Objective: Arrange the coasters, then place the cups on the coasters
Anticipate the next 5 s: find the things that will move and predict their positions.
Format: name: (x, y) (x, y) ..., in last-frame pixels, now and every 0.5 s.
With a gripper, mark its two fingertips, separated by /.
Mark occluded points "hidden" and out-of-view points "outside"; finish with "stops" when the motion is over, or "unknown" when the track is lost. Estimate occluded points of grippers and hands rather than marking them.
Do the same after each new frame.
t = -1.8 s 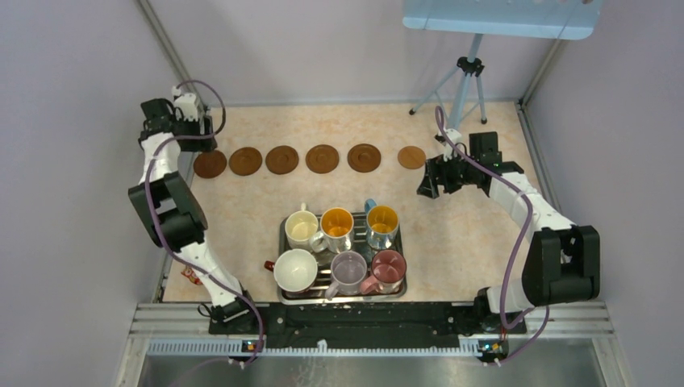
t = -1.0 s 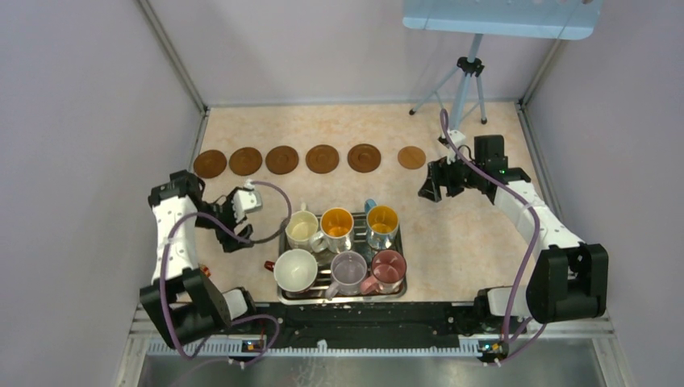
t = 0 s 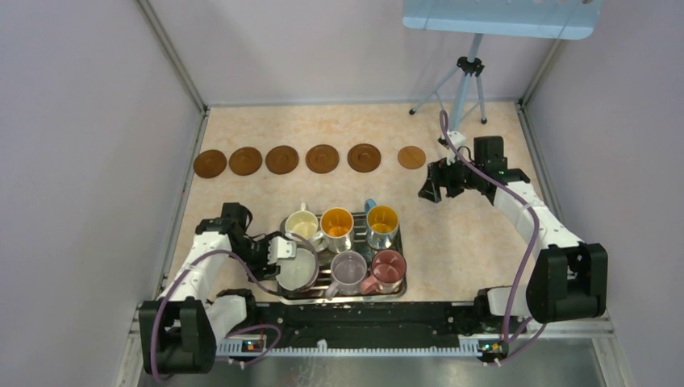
red cup with white interior: (296, 269) (298, 268) (298, 264) (298, 249) (323, 198) (360, 148) (399, 139) (415, 141) (418, 147) (416, 149) (412, 150)
robot's left gripper: (277, 258)/(276, 278) (276, 270)/(276, 274) (271, 262)/(271, 266) (275, 246)/(275, 251) (290, 186)/(292, 190) (343, 141)/(345, 143) (389, 130)/(391, 132) (403, 132)/(405, 135) (405, 139)/(407, 141) (401, 144)/(403, 147) (394, 150)/(398, 155)
robot's right gripper: (419, 193)/(437, 184) (420, 193)/(438, 184) (420, 193)/(438, 184) (420, 194)/(438, 185) (420, 194)/(438, 185) (430, 185)/(450, 179) (440, 180)/(461, 176) stops

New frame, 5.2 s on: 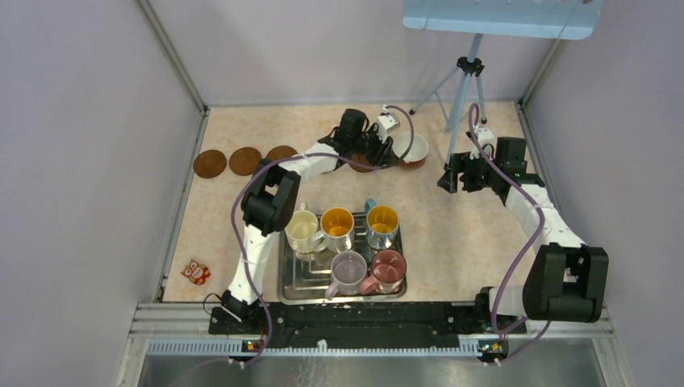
robot's left gripper: (392, 154)/(396, 159) (392, 151)/(397, 158) (393, 153)/(398, 161) (396, 156)/(398, 158) (398, 155)/(400, 157) (401, 154)/(403, 156) (398, 156)/(400, 158) (397, 157)/(399, 160) (397, 159)/(400, 162) (394, 164)/(401, 172) (400, 166)/(407, 173)

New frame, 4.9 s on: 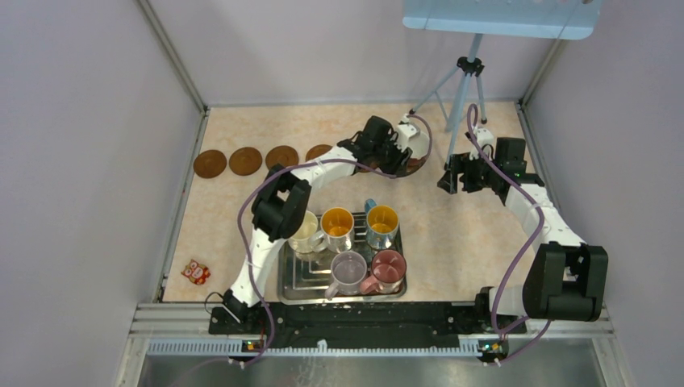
white patterned mug with orange interior: (337, 230) (337, 230) (337, 230) (337, 230) (337, 230) (338, 230) (340, 231) (344, 229) (347, 227) (347, 217) (347, 201)
robot's left gripper: (400, 165)/(406, 173) (393, 157)/(408, 173) (337, 124)/(361, 140) (275, 183)/(301, 199) (301, 216)/(310, 230) (315, 230)/(321, 243) (323, 239)/(327, 248) (323, 241)/(327, 249) (328, 238)/(331, 242) (326, 233)/(329, 237) (327, 220)/(330, 224)

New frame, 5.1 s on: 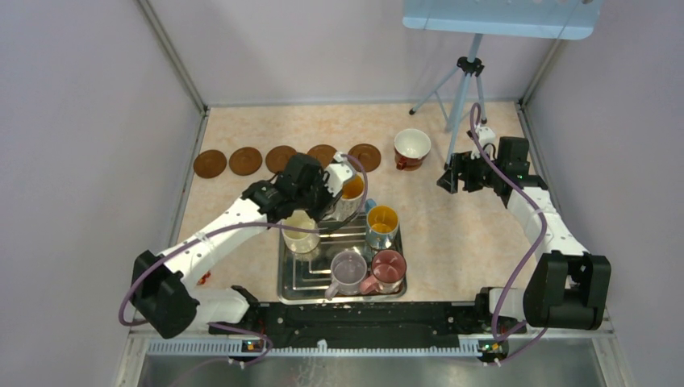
white patterned mug with orange interior: (347, 197) (360, 149) (362, 138) stops
robot's left gripper: (330, 205)/(333, 209) (347, 152)/(351, 155) (351, 149)/(354, 152) (354, 154)/(358, 157) (351, 154)/(354, 156) (352, 154)/(356, 157) (350, 150)/(356, 155) (349, 144)/(360, 154) (346, 136)/(360, 149) (346, 170)/(351, 195) (372, 192)/(362, 215)

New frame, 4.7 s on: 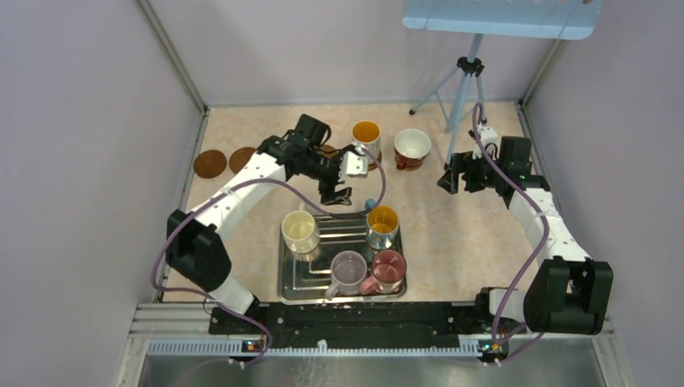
blue mug with orange interior: (382, 226) (380, 227) (380, 228) (381, 230) (371, 195) (360, 159) (325, 128) (322, 141) (323, 147) stops
robot's left gripper: (354, 177)/(352, 203) (377, 198)/(365, 220) (368, 217)/(361, 230) (367, 224)/(363, 233) (365, 228)/(364, 233) (366, 193)/(367, 198) (312, 141)/(317, 143) (312, 156)/(317, 158) stops

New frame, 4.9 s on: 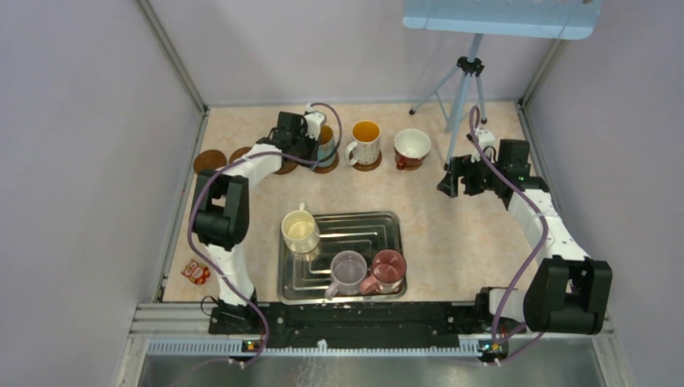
pink mug: (387, 270) (387, 270) (387, 270) (387, 270) (387, 270) (387, 270) (387, 271) (388, 273) (387, 273) (386, 258) (386, 253)
lilac mug: (347, 272) (347, 272) (347, 272) (347, 272) (347, 272) (347, 272) (347, 272) (347, 272) (346, 272) (344, 250) (344, 247)
robot's left gripper: (312, 158)/(316, 160) (309, 151)/(321, 156) (303, 146)/(314, 151) (300, 136)/(320, 150) (337, 196)/(347, 220) (350, 264)/(350, 283) (367, 271)/(367, 292) (369, 271)/(370, 291) (366, 272)/(368, 287) (362, 259)/(364, 265) (360, 255)/(362, 260)

